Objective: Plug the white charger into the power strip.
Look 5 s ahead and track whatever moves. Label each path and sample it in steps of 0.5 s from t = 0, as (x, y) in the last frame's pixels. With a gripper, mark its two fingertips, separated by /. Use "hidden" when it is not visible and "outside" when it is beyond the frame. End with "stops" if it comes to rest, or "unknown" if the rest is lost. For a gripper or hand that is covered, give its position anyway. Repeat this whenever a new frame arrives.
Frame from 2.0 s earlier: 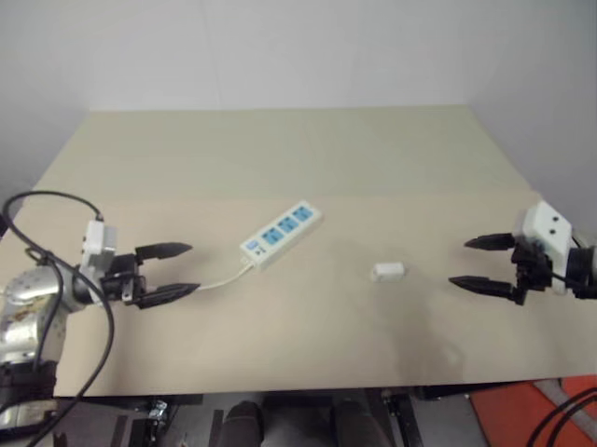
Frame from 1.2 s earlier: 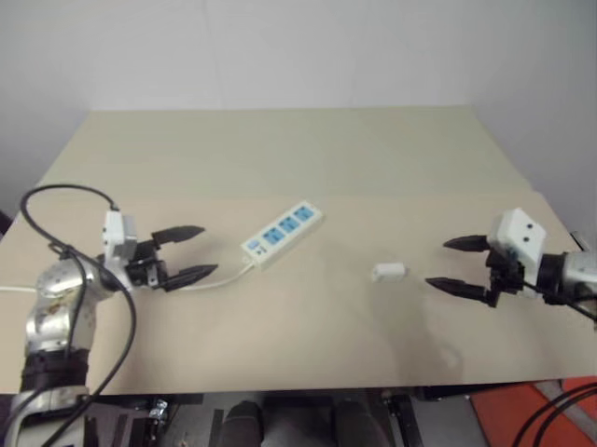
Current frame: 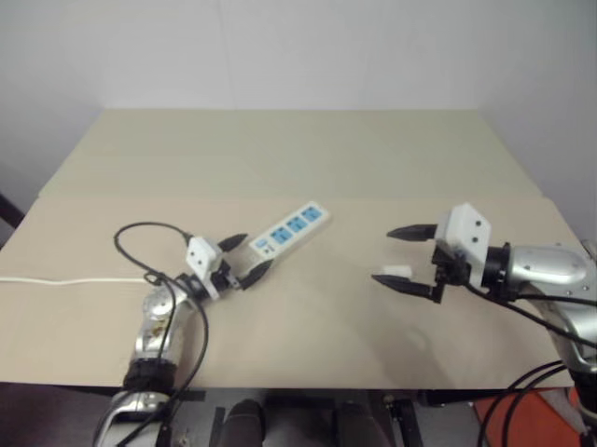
white power strip with blue sockets: (289, 234) (289, 234) (291, 234) (298, 250) (310, 280) (313, 283) (311, 286) (310, 288) stops
white charger: (396, 274) (396, 274) (396, 274) (396, 274) (396, 274) (396, 274) (395, 274) (392, 272) (377, 261) (362, 250) (327, 223)
left gripper: (248, 234)/(273, 260) (252, 234)/(275, 259) (256, 235)/(279, 257) (264, 247)/(281, 270) (273, 269)/(281, 300) (277, 270)/(281, 304) (274, 271)/(279, 306) (274, 272)/(277, 307) stops
right gripper: (386, 235)/(370, 276) (386, 235)/(369, 276) (386, 234)/(370, 274) (388, 233)/(372, 273) (393, 231)/(379, 271) (392, 234)/(390, 275) (382, 246)/(387, 284) (377, 253)/(382, 283) (366, 244)/(368, 271) (355, 235)/(354, 258) (324, 207)/(318, 224)

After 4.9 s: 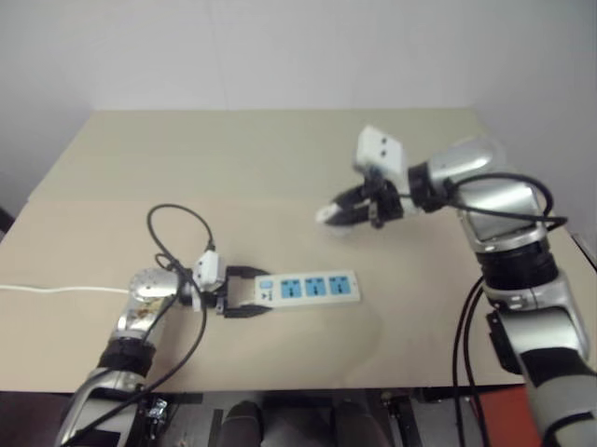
white charger: (334, 219) (300, 238) (283, 257) (281, 263) (279, 269) (282, 270) (284, 272) (285, 268) (287, 274) stops
right gripper: (328, 203)/(324, 222) (304, 221)/(295, 234) (289, 240)/(279, 253) (285, 247)/(277, 262) (281, 253)/(275, 270) (283, 257)/(280, 273) (288, 258)/(284, 274) (288, 254)/(285, 270) (287, 259)/(285, 277) stops

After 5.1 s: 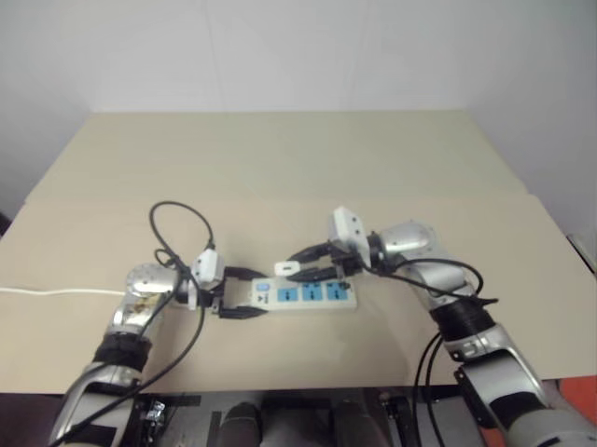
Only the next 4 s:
left gripper: (267, 276)/(269, 311) (267, 276)/(269, 311) (267, 276)/(269, 311) (267, 276)/(270, 311) (267, 276)/(269, 311) (266, 276)/(268, 311) (268, 276)/(270, 311) (267, 270)/(267, 309) (263, 259)/(261, 305)
right gripper: (286, 260)/(285, 278) (282, 261)/(280, 279) (283, 259)/(281, 277) (288, 263)/(285, 280) (287, 264)/(285, 282) (288, 264)/(285, 284) (295, 262)/(292, 289) (310, 254)/(307, 291) (331, 249)/(326, 285)

